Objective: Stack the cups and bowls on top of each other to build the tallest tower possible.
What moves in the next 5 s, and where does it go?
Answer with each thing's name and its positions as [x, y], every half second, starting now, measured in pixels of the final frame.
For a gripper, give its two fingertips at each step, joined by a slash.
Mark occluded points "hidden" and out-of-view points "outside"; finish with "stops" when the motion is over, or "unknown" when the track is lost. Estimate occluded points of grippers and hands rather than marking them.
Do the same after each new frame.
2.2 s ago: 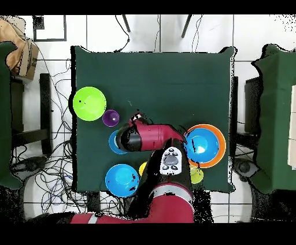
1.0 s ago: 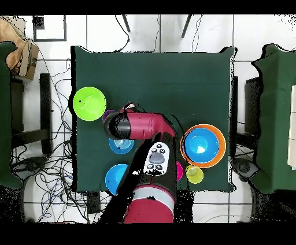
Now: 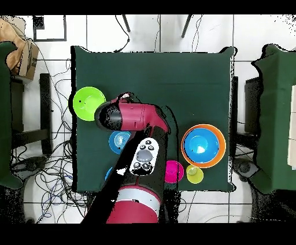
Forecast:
gripper: [135, 98]/[140, 106] [135, 97]/[141, 105] [133, 84]/[139, 91] [133, 80]/[140, 86] [131, 80]/[138, 86] [130, 84]/[137, 90] [135, 100]/[142, 106] [132, 109]/[138, 115] [141, 114]/[147, 120] [146, 113]/[153, 118] [145, 110]/[153, 113]

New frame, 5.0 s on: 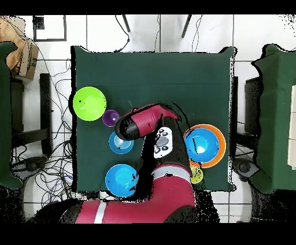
gripper: [144, 110]/[153, 112] [138, 108]/[146, 109] [136, 106]/[144, 108] [134, 98]/[142, 101] [131, 87]/[140, 90] [127, 78]/[137, 82] [126, 78]/[135, 82] [122, 76]/[132, 79] [122, 75]/[131, 79] [123, 75]/[132, 79] [122, 72]/[131, 75]

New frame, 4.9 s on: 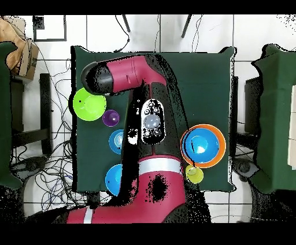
gripper: [122, 72]/[131, 76] [119, 73]/[128, 77] [114, 76]/[123, 79] [117, 81]/[125, 84] [117, 83]/[126, 86] [113, 82]/[122, 85] [110, 79]/[119, 82] [108, 79]/[117, 83] [103, 83]/[112, 85] [106, 87]/[115, 89] [108, 93]/[116, 95]

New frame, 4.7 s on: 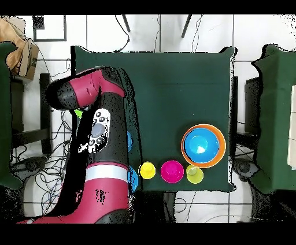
gripper: [106, 88]/[115, 91] [108, 94]/[117, 96] [106, 95]/[114, 97] [105, 94]/[114, 96] [106, 97]/[114, 100] [106, 101]/[114, 102] [105, 97]/[112, 99] [102, 94]/[110, 96] [104, 96]/[112, 97] [113, 95]/[122, 98] [118, 92]/[126, 95]

